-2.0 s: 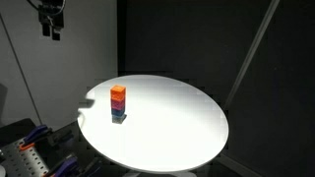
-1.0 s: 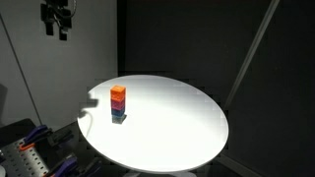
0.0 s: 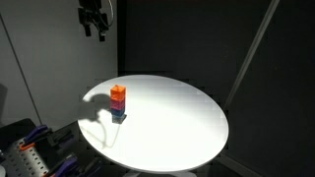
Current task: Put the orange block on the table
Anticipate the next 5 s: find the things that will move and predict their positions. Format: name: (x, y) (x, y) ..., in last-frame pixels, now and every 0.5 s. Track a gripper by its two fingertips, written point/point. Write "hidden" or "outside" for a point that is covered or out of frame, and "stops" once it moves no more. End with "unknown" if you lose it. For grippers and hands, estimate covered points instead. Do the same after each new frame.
gripper: (102, 42)/(89, 37) (111, 50)/(99, 46) (117, 56)/(105, 52) (118, 56)/(106, 52) (119, 57)/(107, 53) (124, 61)/(111, 57) (127, 64)/(113, 60) (130, 69)/(116, 65) (132, 76)/(118, 72) (131, 81)/(117, 76) (129, 85)/(114, 81)

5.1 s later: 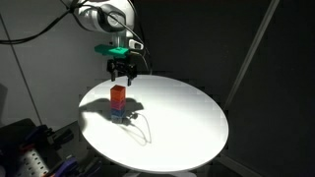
orange block: (118, 93) (118, 93) (118, 93) (118, 93) (118, 93) (118, 93) (118, 93) (118, 93) (119, 92) (121, 90) (126, 92)
gripper: (129, 86)/(114, 81) (129, 87)/(114, 83) (129, 88)/(114, 84) (128, 89)/(114, 85) (128, 89)/(114, 85) (128, 89)/(114, 85) (128, 92)/(113, 88) (124, 95)/(115, 92) (123, 95)/(116, 93) (125, 92)/(118, 90) (131, 95)/(123, 92)

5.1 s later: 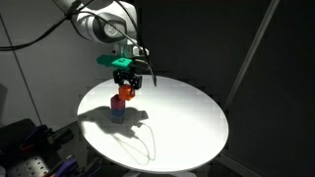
orange block: (127, 92) (131, 97) (134, 105) (136, 110) (138, 115) (139, 118) (141, 120) (140, 123) (139, 126) stops
gripper: (132, 95)/(124, 93) (136, 99)/(128, 97) (139, 107)/(131, 105) (142, 114)/(133, 112) (143, 117)/(135, 115) (144, 120)/(137, 117) (145, 123)/(138, 119) (144, 125)/(138, 121) (144, 128)/(137, 124) (146, 129)/(136, 122) (147, 127)/(134, 119)

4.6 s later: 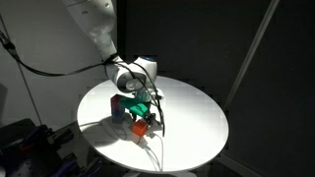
gripper: (147, 129)/(135, 121) (147, 125)/(134, 118) (145, 117)/(132, 110) (143, 108)/(129, 102) (139, 103)/(125, 98) (134, 101)/(120, 96) (125, 96)/(110, 91) (117, 90)/(101, 86) (113, 84)/(97, 80) (110, 76)/(94, 72) (104, 76)/(88, 71)

